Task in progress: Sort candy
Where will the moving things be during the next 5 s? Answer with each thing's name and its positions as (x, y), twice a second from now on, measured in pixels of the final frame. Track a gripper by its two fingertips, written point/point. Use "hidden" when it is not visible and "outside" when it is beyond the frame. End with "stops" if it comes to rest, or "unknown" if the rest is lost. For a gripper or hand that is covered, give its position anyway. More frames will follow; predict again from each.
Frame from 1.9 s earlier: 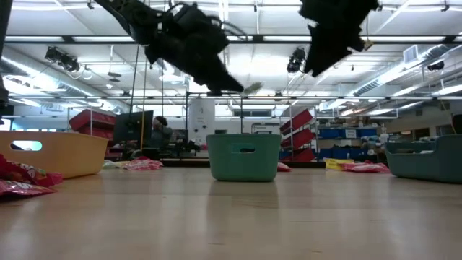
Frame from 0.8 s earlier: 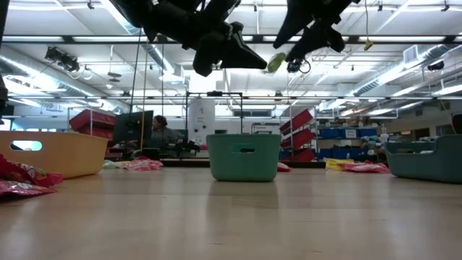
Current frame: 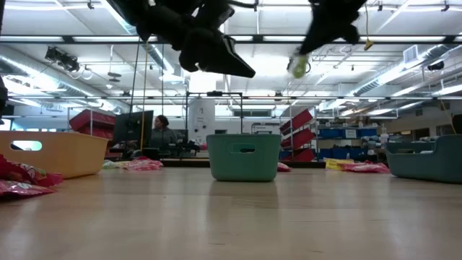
green wrapped candy: (300, 66) (437, 110) (455, 131) hidden hidden hidden hidden hidden hidden hidden hidden
robot's left gripper: (253, 75)/(252, 76) (239, 77)/(238, 76) (222, 89)/(222, 88) (214, 95)/(214, 95) (199, 105)/(199, 105) (198, 106)/(198, 106) (198, 106)/(198, 106) (198, 108)/(198, 108) (198, 110)/(198, 110) stops
robot's right gripper: (305, 54)/(305, 54) (428, 97)/(428, 97) outside (376, 90)/(383, 94) (259, 109)/(262, 111) (231, 132)/(240, 136) (234, 149)/(244, 152) (237, 158)/(245, 161) (244, 154)/(246, 154) (242, 155)/(249, 158) (241, 164)/(247, 166)

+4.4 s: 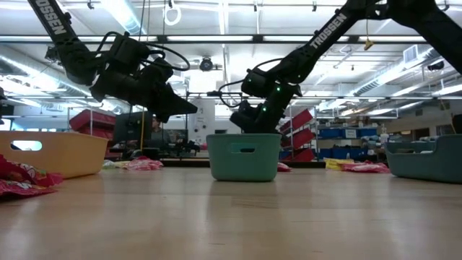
green wrapped candy: hidden hidden hidden (276, 108) (358, 118) (439, 128) hidden hidden hidden hidden hidden
robot's left gripper: (197, 110)/(197, 110) (196, 113)/(196, 113) (196, 113)/(196, 113) (197, 112)/(197, 112) (198, 110)/(198, 110) (198, 110)/(198, 110) (198, 110)/(198, 110) (180, 122)/(180, 122) (129, 140)/(130, 140) (114, 139)/(119, 142) (106, 147)/(112, 150)
robot's right gripper: (243, 155)/(249, 157) (241, 162)/(247, 164) (245, 158)/(245, 158) (277, 104)/(277, 104) (344, 87)/(344, 87) (445, 120)/(445, 120) outside (424, 127)/(426, 126) (317, 106)/(318, 107) (304, 100)/(305, 102) (303, 99)/(303, 100)

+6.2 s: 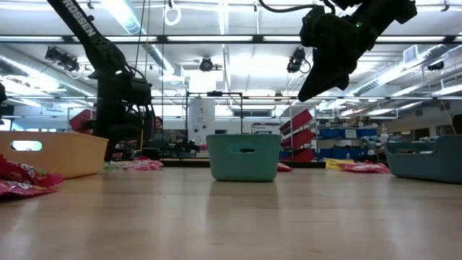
green wrapped candy: (110, 165) (109, 165) (108, 165) (108, 165) (117, 159) (127, 151) (139, 143) (164, 129) (196, 100) (203, 122) (198, 167)
pink candy packet: (143, 165) (143, 165) (143, 165) (143, 165) (148, 166) (154, 166) (160, 167) stops
robot's left gripper: (106, 161)/(107, 161) (110, 151)/(110, 151) (104, 145)/(106, 145) (104, 156)/(110, 159) (105, 162)/(106, 162) (111, 155)/(111, 155) (138, 138)/(138, 138) (167, 123)/(167, 123) (197, 91)/(197, 91) (202, 85)/(202, 85) (189, 104)/(189, 104)
robot's right gripper: (300, 97)/(301, 98) (300, 97)/(301, 98) (298, 95)/(298, 96) (297, 94)/(298, 95) (297, 94)/(298, 95) (297, 94)/(298, 95) (294, 91)/(295, 93) (278, 73)/(278, 75) (261, 50)/(262, 50) (246, 54)/(247, 53) (229, 80)/(229, 76)

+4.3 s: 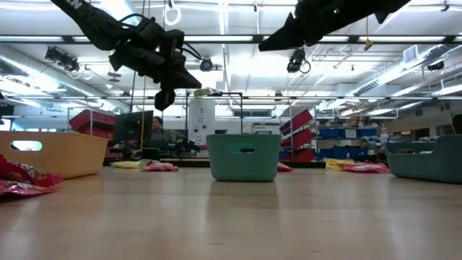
green wrapped candy: (206, 92) (198, 167) (198, 167) (198, 167) (199, 166) (201, 165) (219, 130) (243, 92) (247, 85) (255, 78) (329, 81)
robot's left gripper: (201, 86)/(201, 86) (201, 87)/(201, 87) (178, 129)/(179, 127) (183, 148)/(189, 144) (184, 168)/(191, 166) (190, 170)/(191, 170) (203, 146)/(203, 146) (232, 102)/(232, 102) (239, 90)/(239, 90) (234, 96)/(235, 98) (231, 85)/(232, 86)
robot's right gripper: (259, 48)/(260, 48) (230, 74)/(230, 70) (232, 82)/(233, 80) (233, 83)/(234, 81) (233, 84)/(234, 82) (234, 84)/(235, 82) (260, 81)/(262, 83) (250, 74)/(255, 80) (250, 71)/(254, 76) (254, 72)/(254, 72) (318, 65)/(318, 65)

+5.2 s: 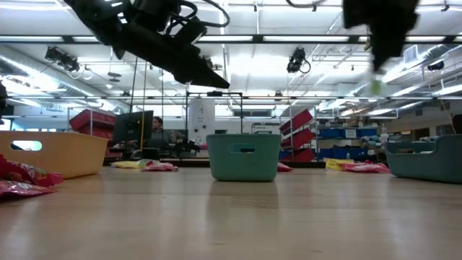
robot's left gripper: (228, 86)/(228, 86) (222, 89)/(222, 89) (206, 95)/(206, 95) (191, 103)/(192, 103) (153, 122)/(153, 122) (148, 144)/(148, 144) (141, 150)/(143, 151) (135, 165)/(137, 166) (139, 159)/(139, 159) (146, 152)/(146, 152) (140, 166)/(140, 168)
robot's right gripper: (378, 71)/(378, 71) (452, 97)/(452, 97) (447, 136)/(447, 136) (404, 112)/(403, 116) (357, 107)/(357, 108) (335, 97)/(335, 99) (334, 97)/(333, 99) (332, 96)/(332, 98) stops

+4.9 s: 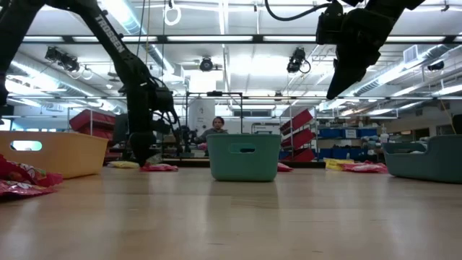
green wrapped candy: (153, 160) (153, 152) (181, 122) (208, 93) (224, 71) (223, 60) (223, 50) (222, 42) (224, 37) (227, 28) (267, 44)
robot's left gripper: (140, 165)/(141, 168) (147, 155)/(147, 155) (177, 118)/(177, 118) (210, 101)/(210, 101) (226, 64)/(226, 64) (223, 53)/(223, 53) (223, 54)/(223, 54) (224, 58)/(224, 58) (225, 48)/(225, 48) (228, 37)/(228, 37) (233, 51)/(230, 45)
robot's right gripper: (330, 94)/(330, 97) (328, 93)/(328, 95) (298, 79)/(299, 82) (238, 55)/(242, 63) (233, 46)/(235, 58) (228, 25)/(228, 38) (227, 20)/(227, 21) (227, 25)/(227, 25) (227, 17)/(226, 29) (227, 15)/(227, 18) (241, 13)/(240, 13)

